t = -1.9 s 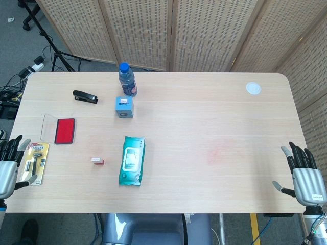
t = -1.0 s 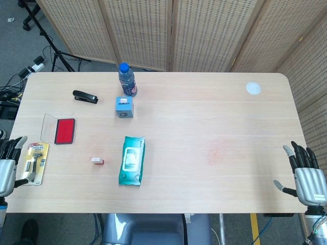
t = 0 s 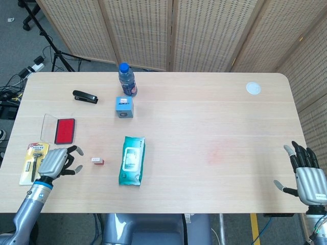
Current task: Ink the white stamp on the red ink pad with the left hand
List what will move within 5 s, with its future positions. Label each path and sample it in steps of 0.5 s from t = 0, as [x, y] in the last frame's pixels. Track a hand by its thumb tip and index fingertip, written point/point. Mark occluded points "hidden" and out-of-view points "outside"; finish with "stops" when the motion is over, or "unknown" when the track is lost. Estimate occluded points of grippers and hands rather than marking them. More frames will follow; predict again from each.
white stamp with red base: [98, 161] [98, 161] [98, 161] [98, 161] [98, 161] [96, 157] [86, 141] [67, 130] [63, 128] [61, 131] [60, 132]
left robot hand: [82, 166]/[83, 155] [87, 164]/[89, 153] [93, 163]/[94, 153] [95, 163]/[96, 155] [94, 162]/[95, 156] [92, 158]/[93, 153] [81, 142]/[82, 137] [64, 131]/[64, 126] [60, 129]/[59, 125] [59, 131]/[58, 127] [58, 133]/[57, 129]

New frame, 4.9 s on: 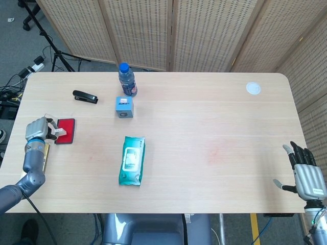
white stamp with red base: [60, 132] [60, 133] [60, 133] [61, 133] [59, 130] [65, 130] [78, 140] [87, 146] stops
left robot hand: [58, 133]/[57, 129] [57, 133]/[56, 129] [57, 133]/[56, 129] [59, 134]/[58, 130] [57, 131]/[55, 127] [61, 131]/[62, 127] [74, 140]/[75, 136] [83, 146]/[84, 142] [83, 146]/[85, 142] [84, 147]/[85, 141] [83, 147]/[84, 139]

